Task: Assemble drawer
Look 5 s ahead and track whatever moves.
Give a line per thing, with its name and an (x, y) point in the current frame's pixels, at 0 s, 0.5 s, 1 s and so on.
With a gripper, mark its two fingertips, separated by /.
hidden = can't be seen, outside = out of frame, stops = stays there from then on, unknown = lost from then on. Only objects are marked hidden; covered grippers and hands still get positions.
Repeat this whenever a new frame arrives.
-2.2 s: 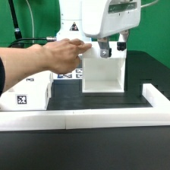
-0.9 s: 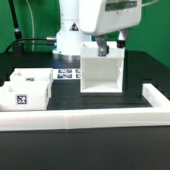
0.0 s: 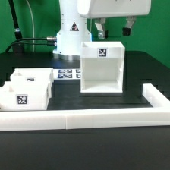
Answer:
white drawer housing box: (102, 67) (102, 67) (102, 67) (102, 67) (99, 67) (97, 67) (98, 69) (102, 75) (106, 79) (108, 81) (108, 80)
gripper: (105, 37)/(125, 35) (106, 40)/(130, 39) (106, 40)/(130, 39) (105, 50)/(129, 47) (110, 50)/(125, 49) (117, 50)/(118, 49) (117, 50)/(118, 50) (123, 57)/(124, 56) (132, 62)/(134, 61) (133, 61)/(135, 61) (129, 64)/(131, 64)

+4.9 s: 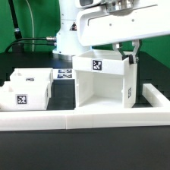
white drawer housing box: (105, 80) (118, 79) (126, 80) (135, 82) (140, 82) stops
gripper: (129, 64)/(131, 64) (132, 63)/(133, 63) (132, 64)/(133, 64) (135, 65)/(136, 65) (141, 70)/(142, 70) (139, 69)/(145, 71) (125, 53)/(141, 52) (105, 45)/(126, 40) (73, 53)/(104, 49) (63, 57)/(95, 52) (43, 72)/(72, 70)

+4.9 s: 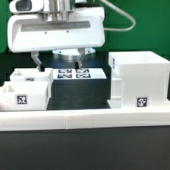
white drawer tray with knob: (24, 96) (24, 96) (24, 96) (24, 96) (25, 95) (27, 93) (31, 90) (37, 86) (43, 88) (58, 90) (64, 91)
gripper: (47, 69)/(77, 66) (36, 75)/(65, 73) (33, 84)/(61, 83) (33, 95)/(60, 96) (43, 96)/(56, 96) (48, 96)/(50, 96) (52, 91)/(54, 91) (55, 84)/(57, 84) (55, 86)/(56, 85) (59, 87)/(60, 86) (59, 87)/(59, 87)

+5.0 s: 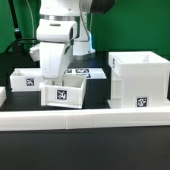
white drawer tray with knob: (64, 91) (72, 93) (78, 95) (81, 96) (84, 98) (87, 99) (89, 99) (89, 99) (92, 99) (96, 98) (99, 98)
gripper: (59, 87)/(59, 87) (63, 88)/(63, 88) (69, 91)/(69, 90) (70, 92)/(70, 91) (75, 93)/(75, 93) (75, 95)/(75, 94) (78, 95)/(78, 95) (78, 95)/(78, 95) (80, 96)/(80, 95) (81, 96)/(81, 95) (88, 95)/(88, 95)

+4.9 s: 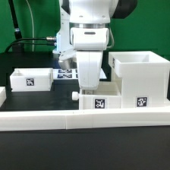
white drawer tray with knob: (99, 98) (97, 99) (100, 99) (101, 99) (107, 99) (107, 100) (107, 100) (107, 100) (107, 100) (107, 100) (112, 100)
gripper: (87, 95)/(87, 95) (87, 96)/(87, 95) (88, 96)/(88, 95) (89, 96)/(89, 96) (93, 96)/(93, 96) (93, 97)/(93, 95) (95, 88)/(92, 80) (74, 77)/(73, 68) (56, 89)/(56, 79) (56, 95)/(55, 84) (76, 100)/(74, 88)

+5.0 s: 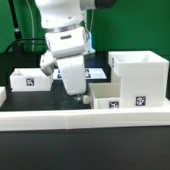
white drawer tray with knob: (112, 100) (127, 99) (133, 99) stops
gripper: (76, 100)/(74, 88) (93, 99)/(92, 87) (99, 99)/(99, 86) (87, 94)/(89, 82) (74, 80)/(78, 70) (67, 79)/(73, 69) (45, 70)/(60, 63) (39, 72)/(61, 67) (38, 73)/(62, 70) (41, 76)/(64, 74) (42, 81)/(65, 80)

